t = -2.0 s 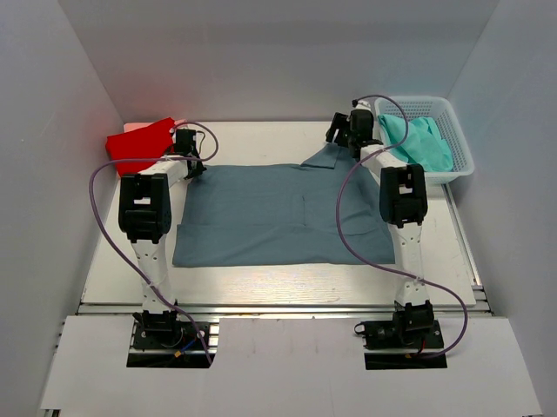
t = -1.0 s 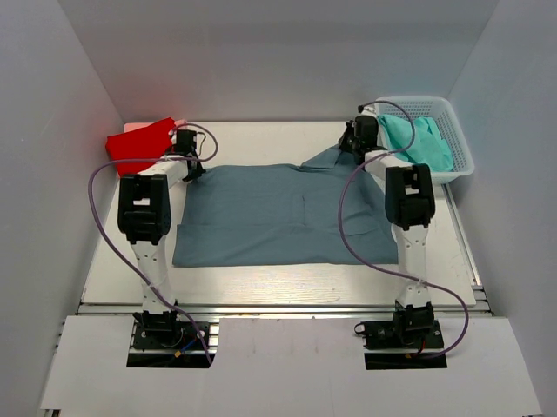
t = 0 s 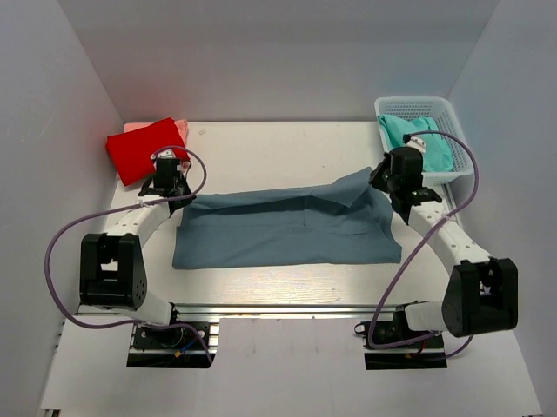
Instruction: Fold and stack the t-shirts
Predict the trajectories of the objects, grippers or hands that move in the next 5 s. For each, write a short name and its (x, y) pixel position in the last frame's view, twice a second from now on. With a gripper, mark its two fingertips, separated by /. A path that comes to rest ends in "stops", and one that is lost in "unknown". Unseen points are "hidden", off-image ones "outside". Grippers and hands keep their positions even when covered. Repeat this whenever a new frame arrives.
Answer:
blue-gray t-shirt: (292, 224) (290, 228) (288, 230) (287, 231) (286, 229) (282, 225) (284, 223) (283, 206) (280, 199) (283, 202) (287, 215)
robot's left gripper: (187, 198)/(187, 198) (186, 201)/(186, 201) (157, 242)/(177, 224) (178, 214)/(200, 197) (189, 230)/(211, 215) (174, 225)/(193, 209) (165, 211)/(186, 195) (200, 194)/(222, 186) (236, 210)/(260, 215) (237, 229)/(260, 238) (275, 262)/(296, 274)
robot's right gripper: (373, 173)/(373, 173) (376, 195)/(376, 195) (372, 237)/(382, 243) (357, 206)/(380, 216) (342, 216)/(363, 226) (342, 211)/(362, 223) (341, 204)/(361, 214) (326, 149)/(346, 158) (320, 141)/(340, 147) (323, 163)/(344, 168) (297, 150)/(315, 155)

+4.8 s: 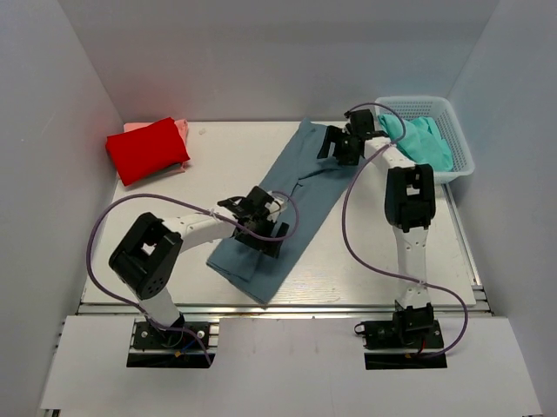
blue-gray t-shirt: (288, 209) (286, 223) (285, 226) (285, 219) (287, 205) (291, 198) (291, 198) (291, 198) (291, 198) (290, 199) (286, 192)
robot's left gripper: (256, 246)/(278, 257) (289, 266)/(308, 280) (231, 230)/(262, 233) (190, 233)/(220, 223) (201, 219)/(229, 212) (243, 216)/(269, 221) (277, 257)/(295, 269) (277, 267)/(286, 275) (281, 272)/(285, 274) (283, 274)/(283, 274) (281, 262)/(281, 262)
robot's right gripper: (318, 158)/(337, 164) (275, 156)/(292, 158) (279, 161)/(300, 159) (270, 202)/(292, 197) (270, 169)/(292, 170) (275, 162)/(297, 164) (333, 196)/(357, 201) (342, 228)/(366, 235) (340, 248)/(363, 256) (349, 266)/(349, 266) (340, 235)/(340, 235)

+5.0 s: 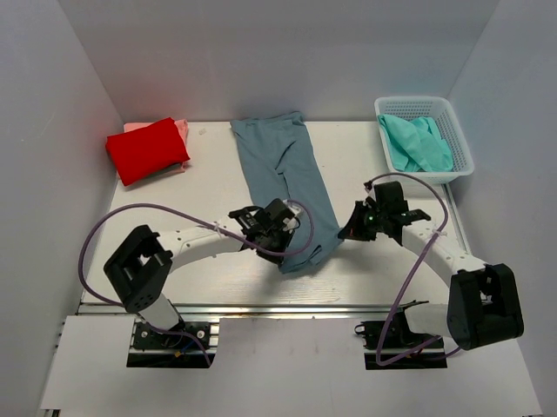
blue-gray t-shirt: (286, 192) (285, 177) (282, 169) (281, 168) (281, 167) (281, 167) (281, 167) (281, 166) (288, 171) (294, 188) (299, 208)
robot's left gripper: (281, 262)/(281, 262) (274, 211)/(274, 211) (263, 183)/(263, 183) (258, 176)/(258, 176) (242, 170)/(267, 172) (243, 176)/(267, 178) (244, 217)/(267, 217) (260, 221)/(264, 221) (265, 221)/(265, 221) (269, 223)/(269, 223) (268, 219)/(268, 219)
robot's right gripper: (339, 235)/(339, 235) (329, 193)/(329, 193) (317, 160)/(317, 160) (311, 153)/(311, 153) (296, 146)/(313, 155) (303, 158)/(321, 164) (312, 190)/(331, 196) (317, 199)/(329, 204) (329, 210)/(329, 210) (343, 209)/(343, 209) (347, 195)/(347, 195)

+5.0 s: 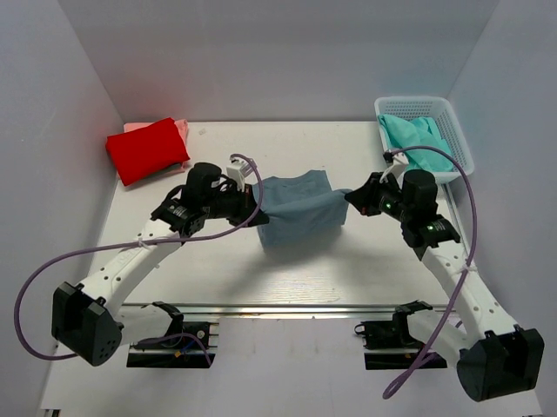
blue-gray t-shirt: (299, 208) (298, 202) (295, 197) (293, 194) (292, 194) (293, 194) (294, 190) (270, 174) (230, 158) (195, 141) (163, 132)
robot's left gripper: (268, 219)/(268, 219) (265, 190)/(265, 190) (254, 185)/(254, 185) (248, 181)/(251, 181) (233, 192)/(256, 185) (253, 208)/(273, 202) (266, 197)/(266, 197) (247, 159)/(248, 160) (209, 146)/(209, 147) (171, 118)/(172, 119) (126, 115)/(126, 115)
robot's right gripper: (347, 195)/(347, 195) (338, 169)/(338, 169) (324, 157)/(324, 157) (313, 154)/(313, 154) (305, 152)/(323, 156) (313, 177)/(330, 181) (316, 185)/(334, 188) (326, 189)/(346, 193) (329, 190)/(348, 194) (328, 196)/(347, 201) (327, 196)/(346, 201)

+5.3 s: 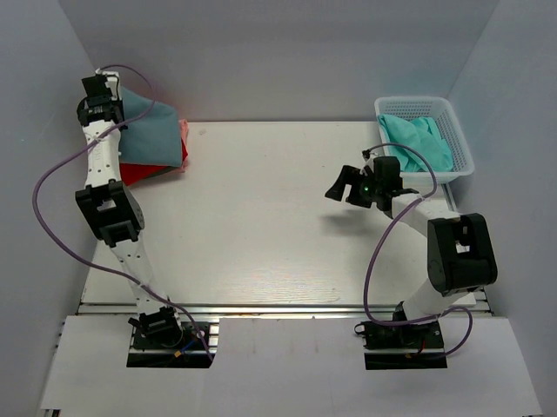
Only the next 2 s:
blue-gray t-shirt: (146, 132) (143, 143) stops
robot's left gripper: (113, 126)/(114, 126) (110, 146)/(136, 143) (114, 124)/(141, 119) (116, 107)/(143, 102) (244, 177)/(267, 179)

